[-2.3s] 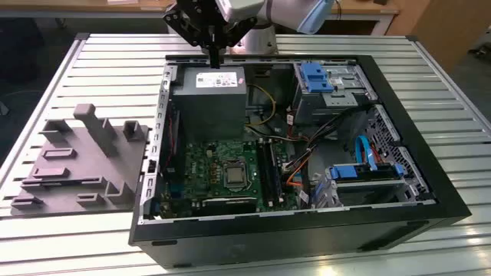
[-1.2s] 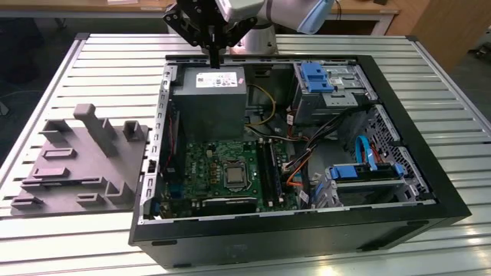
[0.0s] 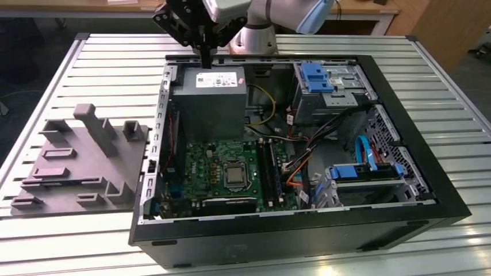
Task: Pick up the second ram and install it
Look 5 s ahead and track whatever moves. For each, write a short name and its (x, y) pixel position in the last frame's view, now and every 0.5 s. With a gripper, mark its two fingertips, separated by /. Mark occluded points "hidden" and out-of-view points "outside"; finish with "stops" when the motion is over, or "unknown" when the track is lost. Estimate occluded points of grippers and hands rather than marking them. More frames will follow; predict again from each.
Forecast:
gripper: (208, 72)/(208, 72) (203, 72)/(203, 72) (197, 72)/(197, 72) (191, 73)/(191, 73) (185, 73)/(185, 73) (179, 73)/(179, 73) (171, 73)/(171, 73) (163, 73)/(163, 73) (156, 73)/(156, 73) (149, 72)/(149, 72) (141, 72)/(140, 72)

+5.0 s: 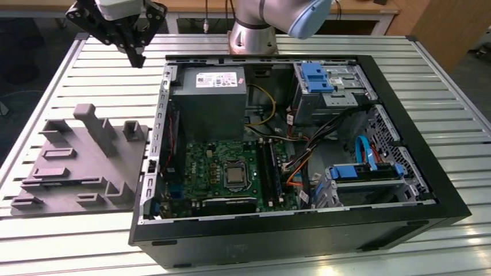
gripper: (141, 72)/(140, 72) (132, 73)/(132, 73) (128, 73)/(128, 73) (123, 74)/(123, 74) (117, 75)/(117, 75) (111, 75)/(111, 75) (105, 76)/(104, 76) (98, 77)/(98, 77) (91, 77)/(91, 77) (86, 78)/(86, 78) (80, 80)/(80, 80)

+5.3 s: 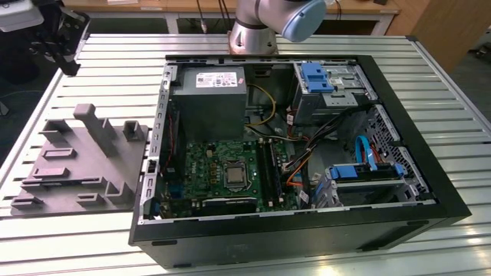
gripper: (78, 80)/(77, 80) (74, 83)/(74, 83) (70, 87)/(70, 87) (68, 90)/(67, 90) (65, 92)/(64, 92) (60, 94)/(60, 94) (56, 95)/(56, 95) (53, 98)/(53, 98) (51, 101)/(51, 101) (49, 104)/(49, 104) (48, 107)/(48, 107)

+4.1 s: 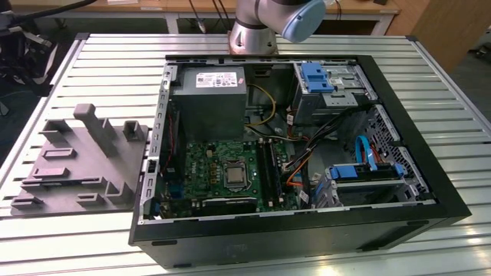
gripper: (51, 101)/(51, 101) (49, 104)/(49, 104) (47, 107)/(47, 107) (46, 110)/(46, 110) (45, 113)/(45, 113) (44, 117)/(44, 117) (43, 121)/(43, 121) (43, 125)/(42, 125) (42, 129)/(42, 129) (43, 131)/(43, 131) (43, 133)/(43, 133)

